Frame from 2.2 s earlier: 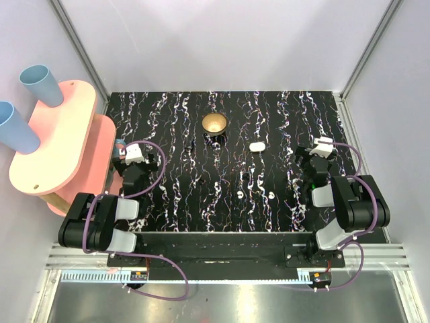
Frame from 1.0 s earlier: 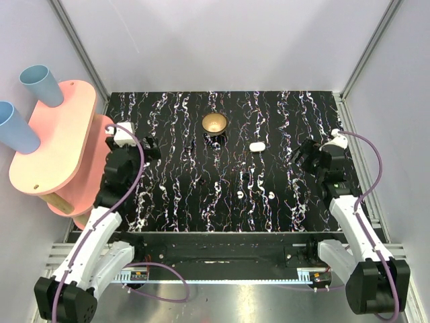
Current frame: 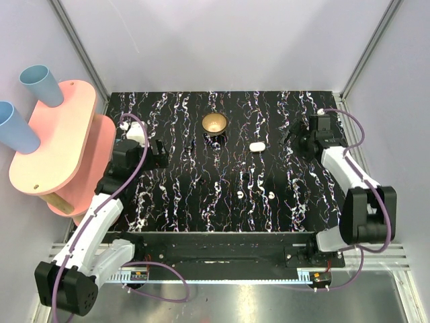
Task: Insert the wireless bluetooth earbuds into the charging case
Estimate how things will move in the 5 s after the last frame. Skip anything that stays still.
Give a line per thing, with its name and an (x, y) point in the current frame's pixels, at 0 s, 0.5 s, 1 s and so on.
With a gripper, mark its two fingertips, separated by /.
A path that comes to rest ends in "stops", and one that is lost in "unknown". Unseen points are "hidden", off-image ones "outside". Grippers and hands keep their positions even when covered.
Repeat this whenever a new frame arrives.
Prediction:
white charging case: (257, 147) (257, 147) (257, 147) (257, 147) (256, 149) (255, 149) (255, 149) (255, 149) (255, 149) (254, 148) (249, 138)
robot's left gripper: (144, 153)/(167, 153) (144, 155)/(167, 155) (144, 155)/(167, 154) (144, 155)/(167, 155) (145, 155)/(168, 154) (145, 155)/(168, 155) (145, 155)/(168, 155) (145, 155)/(168, 155) (145, 155)/(168, 155) (143, 150)/(166, 150) (161, 147)/(180, 148)
robot's right gripper: (279, 142)/(296, 154) (265, 136)/(280, 149) (256, 129)/(271, 138) (250, 136)/(264, 143) (248, 148)/(263, 155) (254, 147)/(272, 142) (254, 151)/(266, 139) (253, 153)/(263, 143) (254, 156)/(262, 146) (256, 153)/(261, 147) (250, 144)/(255, 137)

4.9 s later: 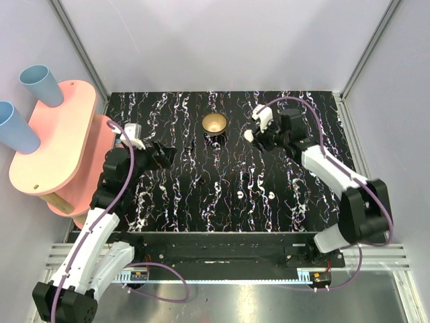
white charging case: (251, 137) (236, 146) (232, 150) (230, 151) (229, 151) (230, 151) (226, 149) (214, 144) (203, 140) (205, 138) (206, 137)
robot's left gripper: (156, 148)/(176, 148) (195, 145)/(208, 150) (212, 150)/(223, 156) (217, 149)/(227, 151) (222, 150)/(229, 152) (226, 150)/(229, 151) (225, 150)/(228, 152) (209, 147)/(213, 151) (199, 138)/(204, 143) (202, 136)/(206, 141) (203, 135)/(207, 140)
robot's right gripper: (253, 143)/(258, 137) (236, 155)/(241, 146) (233, 157)/(238, 148) (230, 158)/(236, 148) (230, 158)/(235, 149) (229, 158)/(235, 149) (224, 162)/(238, 142) (222, 135)/(240, 127) (218, 125)/(226, 136) (211, 125)/(213, 138) (209, 130)/(209, 139)

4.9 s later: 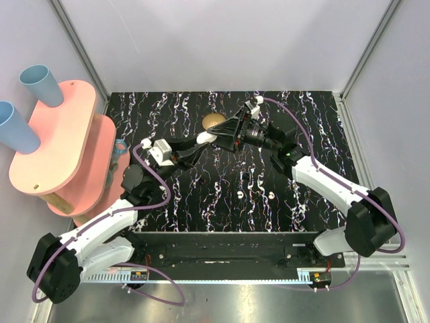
white charging case: (206, 137) (205, 136) (205, 136) (204, 136) (204, 137) (205, 137) (203, 140) (204, 143) (207, 147) stops
robot's left gripper: (203, 135)/(208, 140) (202, 133)/(207, 138) (201, 132)/(211, 143) (201, 131)/(212, 143) (203, 131)/(212, 140) (206, 133)/(211, 138) (201, 135)/(205, 140) (209, 145)/(211, 150) (210, 145)/(212, 151) (212, 147)/(213, 153) (211, 148)/(212, 154)
robot's right gripper: (209, 130)/(209, 140) (208, 129)/(208, 136) (208, 129)/(208, 136) (208, 130)/(208, 137) (208, 131)/(208, 138) (208, 130)/(208, 139) (219, 131)/(228, 132) (219, 143)/(230, 137) (214, 151)/(226, 144) (213, 151)/(226, 144) (211, 145)/(224, 140)

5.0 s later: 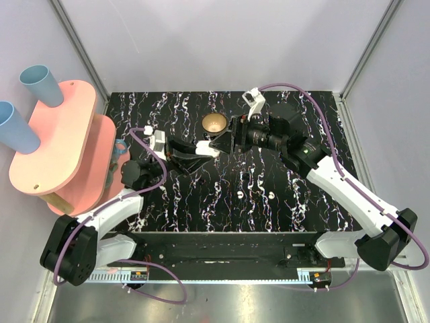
white earbud: (271, 195) (271, 195) (271, 195) (271, 195) (271, 195) (271, 195) (271, 195) (271, 195) (270, 195) (267, 192) (260, 156)
robot's left gripper: (211, 149)/(212, 155) (209, 149)/(211, 155) (207, 149)/(209, 155) (202, 150)/(205, 156) (203, 150)/(205, 157) (202, 150)/(205, 157) (203, 151)/(205, 157) (203, 151)/(206, 157) (204, 151)/(207, 157) stops
robot's right gripper: (211, 144)/(224, 138) (210, 141)/(223, 136) (219, 134)/(233, 127) (266, 155)/(279, 161) (273, 189)/(280, 194) (273, 190)/(278, 194) (274, 193)/(278, 197) (274, 195)/(277, 198) (272, 194)/(274, 196) (271, 192)/(271, 192) (261, 150)/(261, 150)

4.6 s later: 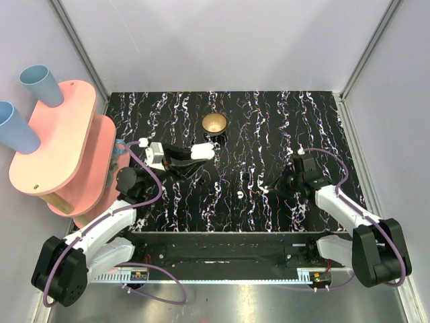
white charging case: (203, 151) (206, 153) (209, 158) (213, 162) (215, 166) (217, 168) (218, 169) (217, 168) (216, 163) (213, 157) (207, 151)
white earbud: (265, 189) (257, 142) (238, 151) (224, 159) (218, 163) (218, 165) (218, 167) (217, 167) (217, 165) hidden hidden
robot's left gripper: (205, 151)/(207, 157) (208, 153)/(210, 159) (212, 157)/(213, 163) (216, 163)/(217, 169) (219, 166)/(219, 172) (220, 168)/(221, 174) (221, 169)/(221, 175) (221, 169)/(222, 175) (221, 167)/(221, 173) (215, 157)/(217, 163) (208, 151)/(211, 157)
robot's right gripper: (269, 189)/(269, 189) (261, 141)/(261, 141) (243, 149)/(243, 149) (223, 160)/(223, 160) (219, 164)/(219, 163) (216, 163)/(216, 163) (216, 167)/(216, 167) (214, 174)/(215, 165) (215, 169)/(217, 152) (232, 135)/(253, 116) (269, 124)/(283, 125)

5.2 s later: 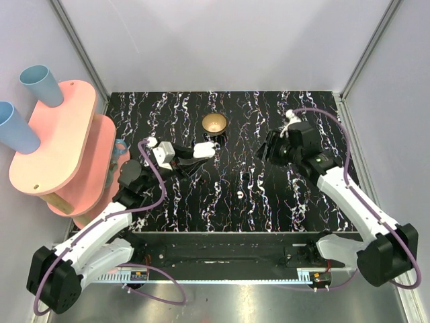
robot's right gripper: (255, 154)/(266, 157) (249, 180)/(259, 184) (247, 190)/(253, 192) (246, 192)/(250, 194) (243, 195)/(247, 196) (240, 195)/(244, 196) (240, 195)/(242, 196) (240, 194)/(242, 195) stops

